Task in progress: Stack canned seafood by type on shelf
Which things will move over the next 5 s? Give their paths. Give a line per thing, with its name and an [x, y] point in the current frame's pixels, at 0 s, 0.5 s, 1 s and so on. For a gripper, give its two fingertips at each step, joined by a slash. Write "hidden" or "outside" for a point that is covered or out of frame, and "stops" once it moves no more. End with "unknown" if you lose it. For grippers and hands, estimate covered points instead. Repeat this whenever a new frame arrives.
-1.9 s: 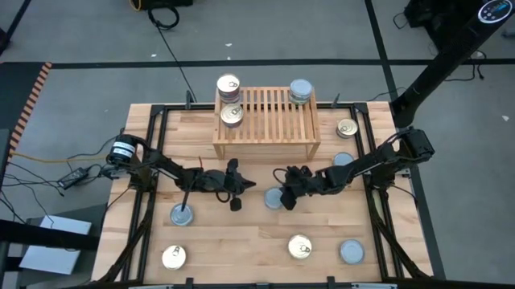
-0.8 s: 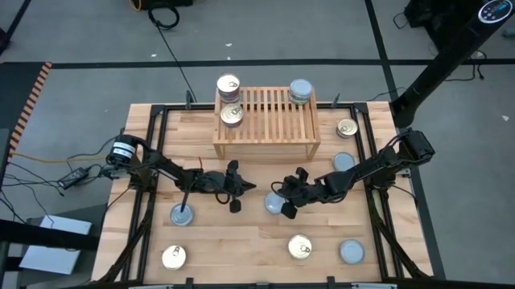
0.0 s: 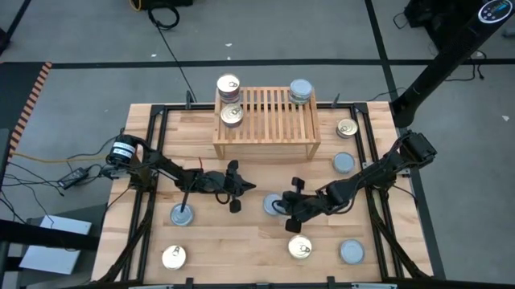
robot's left gripper: [256, 187]/[256, 187] [256, 187]/[256, 187] [256, 187]/[256, 187] [256, 187]/[256, 187] [256, 186]/[256, 186] [257, 186]/[257, 187] [268, 189]/[268, 189] stops
robot's right gripper: [277, 205]/[277, 204] [280, 195]/[282, 191] [281, 196]/[284, 191] [281, 195]/[284, 191] [281, 191]/[281, 191] [278, 202]/[278, 202] [288, 217]/[288, 217] [287, 213]/[287, 212] [286, 213]/[286, 212] [284, 215]/[284, 214] [281, 218]/[281, 218]

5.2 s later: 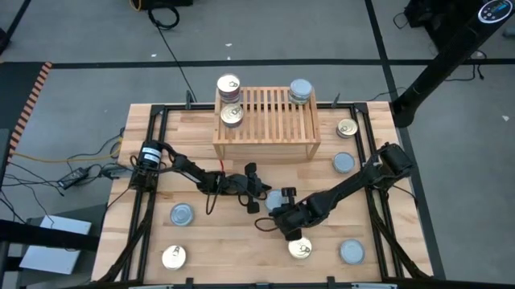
blue can: [275, 200] [274, 199] [272, 199] [271, 197] [271, 194] [271, 193] hidden hidden hidden hidden [270, 190]
robot's left gripper: [271, 188]/[271, 188] [270, 190]/[270, 190] [269, 194]/[269, 194] [267, 192]/[267, 192] [264, 194]/[264, 194] [258, 190]/[258, 190] [256, 195]/[256, 196] stops
robot's right gripper: [280, 213]/[280, 213] [277, 205]/[277, 204] [275, 198]/[275, 198] [274, 197]/[274, 196] [272, 195]/[272, 195] [271, 197]/[272, 193] [267, 200]/[267, 187] [279, 197]/[273, 181] [277, 195]/[270, 181] [275, 198]/[271, 187] [272, 198]/[268, 190]

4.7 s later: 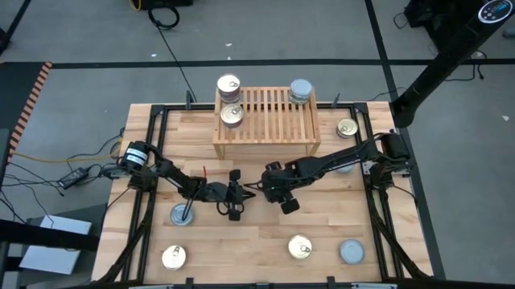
blue can: hidden [270, 190] [287, 163] [297, 145] [301, 133] [306, 121] [305, 119] hidden hidden [300, 115] [300, 115]
robot's right gripper: [274, 198]/[271, 189] [272, 192]/[269, 184] [287, 169]/[287, 162] [294, 144]/[294, 137] [301, 127]/[301, 121] [301, 127]/[302, 117] [297, 131]/[298, 116] [292, 126]/[294, 111] [295, 120]/[295, 119] [292, 114]/[293, 114] [295, 117]/[296, 117]

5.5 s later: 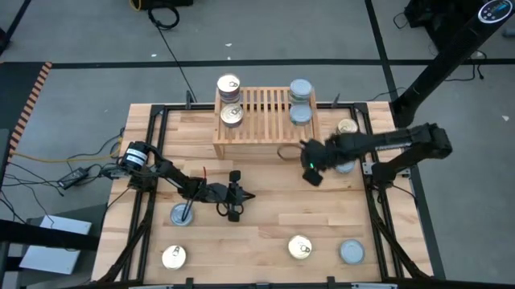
blue can: [344, 162] [344, 162] [344, 162] [344, 162] [344, 162] hidden hidden hidden [350, 195] stops
robot's right gripper: [316, 162]/[316, 162] [332, 175]/[332, 175] [337, 170]/[338, 170] [340, 167]/[340, 167] [343, 164]/[343, 164] [346, 172]/[346, 171] [343, 168]/[343, 168] [346, 188]/[346, 188] [335, 202]/[336, 202] [324, 147]/[324, 147] [345, 121]/[345, 121]

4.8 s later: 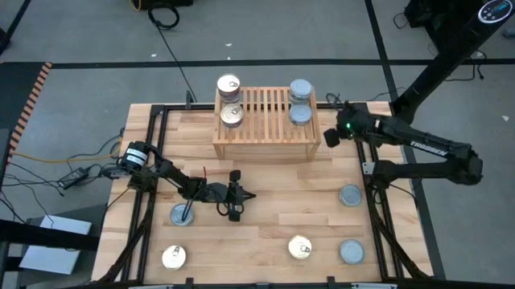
robot's right gripper: [336, 127]/[336, 127] [349, 126]/[349, 126] [350, 132]/[350, 132] [353, 140]/[353, 140] [352, 152]/[352, 152] [354, 149]/[355, 148] [355, 144]/[357, 134] [347, 143]/[347, 126] stops

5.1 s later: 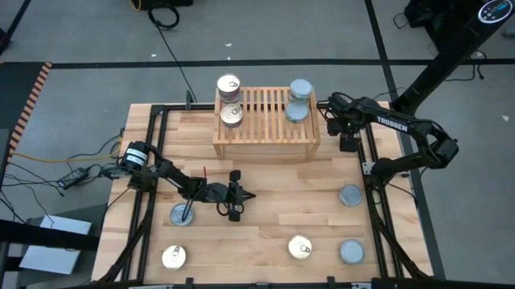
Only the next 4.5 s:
silver pull-tab can: hidden hidden hidden hidden [332, 141] [329, 151] [310, 160] [272, 153] [241, 129] [241, 105]
robot's right gripper: [345, 141]/[346, 128] [351, 148]/[351, 135] [351, 145]/[352, 136] [350, 140]/[352, 131] [339, 141]/[342, 131] [333, 155]/[336, 145] [321, 171]/[324, 160] [273, 157]/[278, 150] [243, 127]/[247, 126] [243, 103]/[248, 103]

